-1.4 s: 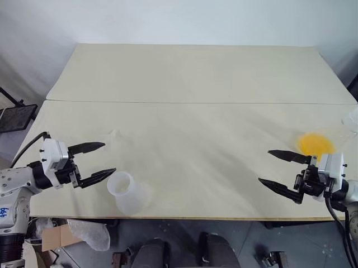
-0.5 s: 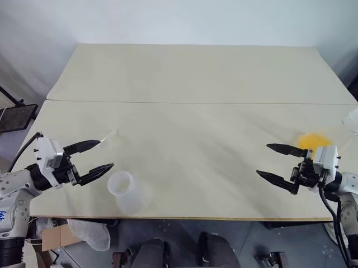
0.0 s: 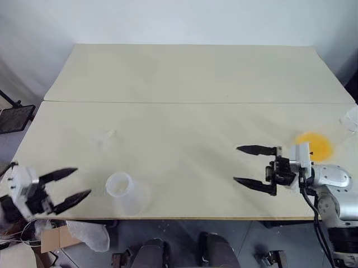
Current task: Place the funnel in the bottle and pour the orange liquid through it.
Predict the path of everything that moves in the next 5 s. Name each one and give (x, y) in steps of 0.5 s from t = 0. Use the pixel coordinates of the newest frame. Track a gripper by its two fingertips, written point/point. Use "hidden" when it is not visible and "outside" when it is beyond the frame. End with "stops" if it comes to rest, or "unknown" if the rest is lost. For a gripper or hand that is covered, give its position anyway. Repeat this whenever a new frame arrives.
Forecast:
frosted plastic bottle: (128, 194) (127, 193) (126, 193) (126, 192) (171, 165) (216, 138) (217, 138) (213, 135) (212, 133) (206, 134) (207, 134)
clear funnel: (106, 139) (106, 139) (106, 139) (106, 139) (111, 137) (116, 136) (117, 136) (115, 136) (115, 136) (111, 138) (110, 138)
clear juice carafe: (328, 136) (329, 136) (330, 136) (332, 137) (336, 140) (340, 142) (340, 142) (340, 142) (340, 142) (335, 138) (334, 138)
left gripper: (78, 169)/(92, 190) (98, 169)/(109, 189) (118, 169)/(126, 188) (134, 169)/(139, 188) (179, 144)/(187, 163) (225, 119)/(234, 138) (226, 118)/(235, 142) (215, 114)/(225, 142) (208, 116)/(218, 139) (159, 133)/(171, 154) (85, 157)/(108, 166)
right gripper: (236, 148)/(233, 178) (236, 148)/(233, 177) (236, 148)/(232, 177) (236, 147)/(232, 176) (267, 155)/(251, 180) (297, 164)/(270, 184) (296, 161)/(267, 181) (292, 154)/(263, 174) (281, 148)/(255, 170) (263, 142)/(243, 167) (229, 141)/(219, 171)

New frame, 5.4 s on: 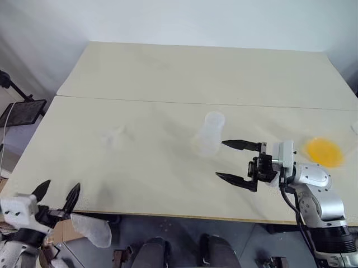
clear funnel: (113, 137) (115, 137) (116, 137) (139, 116) (183, 101) (206, 104) (212, 109) (215, 112) stops
clear juice carafe: (337, 140) (337, 140) (337, 140) (337, 140) (336, 139) (335, 138) (336, 138) (336, 139) (337, 139) (335, 136) (328, 123)
left gripper: (51, 180)/(79, 183) (83, 159)/(99, 162) (114, 139)/(119, 141) (138, 117)/(140, 120) (177, 104)/(179, 108) (197, 100)/(198, 112) (200, 95)/(200, 121) (181, 108)/(184, 135) (163, 121)/(169, 145) stops
right gripper: (221, 142)/(215, 173) (222, 144)/(215, 173) (224, 145)/(215, 174) (240, 140)/(226, 166) (268, 140)/(244, 160) (285, 142)/(256, 159) (293, 142)/(261, 157) (327, 171)/(306, 180) (357, 180)/(352, 182) (356, 136)/(354, 139) (348, 116)/(338, 118)

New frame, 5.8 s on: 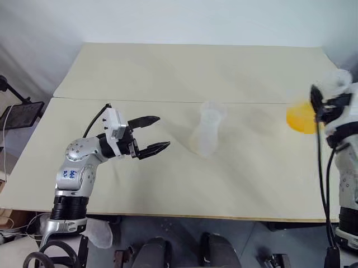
clear juice carafe: (317, 103) (263, 107) (263, 95) (258, 90) (259, 84) (263, 80) (264, 76) (264, 75) (265, 74) (266, 72) (268, 68)
left gripper: (161, 118)/(171, 142) (162, 116)/(173, 140) (164, 118)/(175, 141) (165, 119)/(177, 142) (166, 119)/(178, 142) (166, 118)/(179, 142) (167, 118)/(179, 142) (167, 118)/(179, 142) (167, 118)/(180, 141) stops
right gripper: (335, 84)/(313, 84) (265, 82)/(243, 99) (247, 79)/(233, 102) (238, 79)/(229, 105) (236, 79)/(229, 106) (237, 78)/(230, 105) (234, 79)/(230, 106) (232, 81)/(230, 108) (232, 82)/(230, 108) (232, 81)/(231, 107) (232, 78)/(231, 104)

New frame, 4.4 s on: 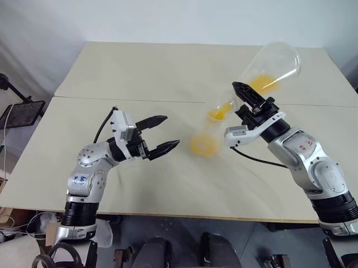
clear juice carafe: (266, 73) (268, 68) (269, 66) (269, 65) (270, 64) (273, 65) (279, 70) (295, 91) (317, 118) (327, 131) (329, 133)
left gripper: (168, 117)/(180, 140) (169, 116)/(182, 140) (170, 115)/(182, 139) (170, 115)/(183, 139) (171, 114)/(184, 138) (171, 114)/(184, 138) (171, 115)/(184, 139) (171, 116)/(183, 140) (174, 116)/(186, 139) (175, 116)/(187, 139) (171, 117)/(183, 139)
right gripper: (232, 82)/(230, 108) (232, 78)/(231, 104) (232, 77)/(231, 104) (233, 76)/(232, 103) (233, 75)/(232, 101) (241, 70)/(236, 96) (262, 56)/(245, 83) (296, 64)/(270, 83) (336, 94)/(312, 101) (357, 107)/(326, 108) (357, 108)/(345, 108)

